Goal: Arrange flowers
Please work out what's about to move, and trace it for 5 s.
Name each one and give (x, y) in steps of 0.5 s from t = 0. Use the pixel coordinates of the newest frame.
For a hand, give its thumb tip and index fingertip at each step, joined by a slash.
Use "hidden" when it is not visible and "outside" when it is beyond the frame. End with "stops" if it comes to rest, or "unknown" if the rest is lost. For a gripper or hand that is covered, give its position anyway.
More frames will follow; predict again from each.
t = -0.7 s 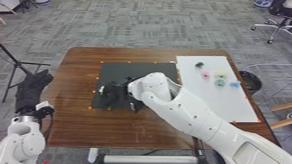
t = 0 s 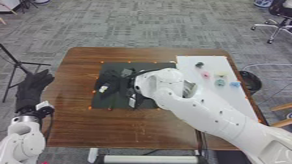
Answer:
pale teal flower: (220, 83) (220, 83) (220, 83) (220, 83) hidden hidden hidden (132, 66) (108, 82) (109, 85) (110, 88)
left robot hand: (53, 78)/(48, 71) (53, 78)/(47, 70) (52, 78)/(47, 70) (53, 78)/(48, 70) (56, 78)/(51, 70) (58, 79)/(54, 71) (53, 79)/(48, 71) (53, 79)/(49, 71) (61, 77)/(58, 70) (64, 76)/(61, 69) (67, 75)/(63, 68)
right robot hand: (103, 95)/(97, 88) (146, 87)/(143, 80) (189, 80)/(189, 72) (214, 76)/(216, 69) (213, 78)/(215, 73) (212, 80)/(213, 77) (176, 68)/(174, 65) (133, 68)/(129, 64) (109, 83)/(105, 79) (109, 85)/(105, 81) (108, 87)/(106, 83)

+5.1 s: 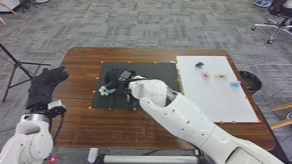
left robot hand: (68, 75)/(64, 67) (68, 77)/(63, 69) (68, 78)/(63, 70) (70, 74)/(66, 67) (69, 73)/(64, 65) (67, 73)/(62, 64) (62, 79)/(57, 71) (62, 81)/(57, 73) (59, 80)/(54, 73) (56, 80)/(51, 72) (54, 79)/(49, 72)
right robot hand: (108, 88)/(106, 83) (110, 90)/(104, 83) (112, 91)/(102, 82) (107, 92)/(104, 87) (110, 91)/(106, 87) (114, 87)/(108, 81) (150, 35)/(145, 19) (237, 47)/(238, 35) (237, 63)/(238, 52) (237, 79)/(238, 69) (237, 91)/(237, 83)

